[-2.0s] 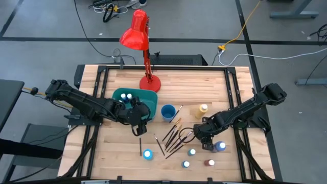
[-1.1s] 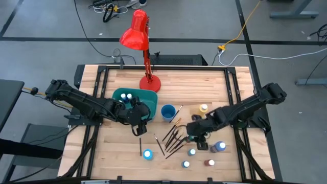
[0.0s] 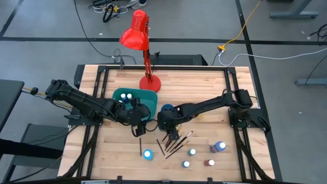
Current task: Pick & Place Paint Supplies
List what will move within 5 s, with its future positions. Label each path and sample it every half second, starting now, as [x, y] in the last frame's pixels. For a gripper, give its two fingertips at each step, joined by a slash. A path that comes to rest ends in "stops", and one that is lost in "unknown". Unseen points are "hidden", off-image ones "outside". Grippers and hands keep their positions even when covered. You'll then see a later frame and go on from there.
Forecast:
blue plastic cup: [168, 111] [166, 108] [165, 105] stops
robot's left gripper: [150, 113]/[152, 120] [151, 113]/[152, 120] [151, 113]/[152, 120] [151, 113]/[152, 120] [163, 123]/[161, 130] [169, 121]/[168, 128] [168, 123]/[167, 129] [166, 123]/[166, 129] [166, 124]/[165, 129] [166, 125]/[165, 129] [162, 123]/[162, 128]
robot's right gripper: [165, 131]/[164, 126] [166, 133]/[164, 127] [166, 132]/[164, 124] [173, 131]/[171, 124] [188, 137]/[186, 130] [198, 136]/[195, 129] [193, 137]/[191, 130] stops

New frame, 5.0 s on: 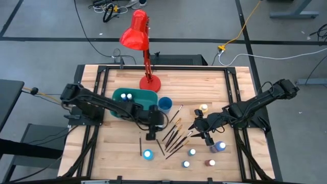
robot's left gripper: [162, 123]/[162, 128] [144, 115]/[144, 120] [138, 110]/[139, 114] [134, 105]/[135, 109] [132, 101]/[133, 104] [131, 99]/[134, 105] [135, 101]/[138, 107] [149, 114]/[149, 122] [156, 124]/[156, 132] [158, 126]/[158, 134] [159, 126]/[158, 134]
robot's right gripper: [191, 137]/[188, 130] [189, 137]/[187, 130] [189, 137]/[186, 130] [188, 137]/[186, 130] [188, 137]/[186, 130] [188, 137]/[186, 130] [188, 137]/[186, 130] [190, 140]/[187, 133] [193, 159]/[188, 153] [192, 160]/[187, 154] [195, 159]/[188, 152]

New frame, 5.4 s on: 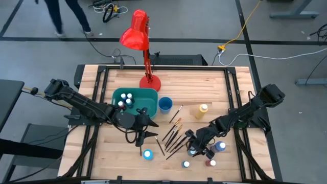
small teal paint bottle: [192, 152] [185, 144] [171, 130] [164, 123] [163, 124] stops
robot's left gripper: [159, 126]/[158, 134] [159, 126]/[158, 134] [159, 126]/[158, 134] [159, 125]/[158, 134] [159, 124]/[158, 133] [159, 124]/[159, 132] [160, 124]/[161, 132] [161, 118]/[163, 126] [164, 120]/[165, 127] stops
robot's right gripper: [192, 157]/[187, 151] [188, 154]/[185, 151] [169, 124]/[168, 120] [159, 127]/[159, 123] [159, 125]/[159, 121] [159, 129]/[158, 122] [162, 132]/[161, 124] [171, 130]/[170, 123] stops

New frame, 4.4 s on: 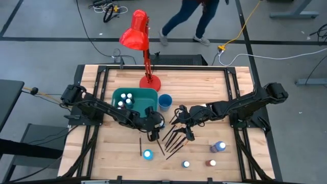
small teal paint bottle: [161, 125] [161, 125] [162, 125] [162, 125] [158, 124] [147, 120] [137, 117] hidden hidden hidden hidden
robot's left gripper: [162, 120]/[164, 127] [162, 120]/[164, 126] [163, 119]/[164, 126] [163, 120]/[164, 127] [164, 121]/[165, 125] [163, 124]/[164, 129] [140, 115]/[141, 120] [130, 110]/[133, 114] [130, 106]/[132, 110] stops

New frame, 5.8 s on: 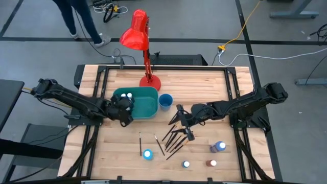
small blue paint bottle: [185, 164] [185, 164] [185, 164] [185, 164] [185, 164] [185, 164] [179, 162] [163, 140] [155, 123] [158, 121] [159, 122]
robot's left gripper: [130, 104]/[134, 110] [138, 101]/[141, 107] [145, 106]/[148, 112] [150, 111]/[152, 117] [150, 115]/[151, 121] [150, 115]/[151, 121] [149, 115]/[151, 121] [150, 115]/[151, 122] [149, 112]/[151, 119] [150, 116]/[152, 122] [157, 121]/[158, 128]
robot's right gripper: [171, 133]/[169, 125] [178, 149]/[174, 142] [189, 172]/[183, 163] [186, 176]/[180, 165] [186, 172]/[181, 164] [184, 168]/[182, 164] [180, 168]/[177, 164] [159, 145]/[158, 140] [150, 122]/[150, 117] [154, 123]/[154, 118] [155, 122]/[155, 118]

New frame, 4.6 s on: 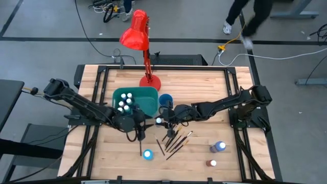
small blue paint bottle: [159, 122] [159, 122] [158, 122] [157, 123] [157, 121] [153, 117] [143, 127] [135, 135] [131, 137] stops
robot's left gripper: [152, 117]/[154, 124] [157, 120]/[159, 127] [161, 118]/[163, 125] [163, 119]/[164, 125] [162, 119]/[164, 124] [157, 115]/[159, 120] [144, 122]/[146, 127] [138, 137]/[140, 141] [135, 133]/[138, 137] [131, 134]/[135, 139] [133, 136]/[136, 141]
robot's right gripper: [155, 123]/[155, 118] [155, 123]/[155, 118] [155, 125]/[154, 121] [154, 126]/[153, 121] [155, 125]/[154, 117] [166, 122]/[165, 112] [168, 122]/[167, 113] stops

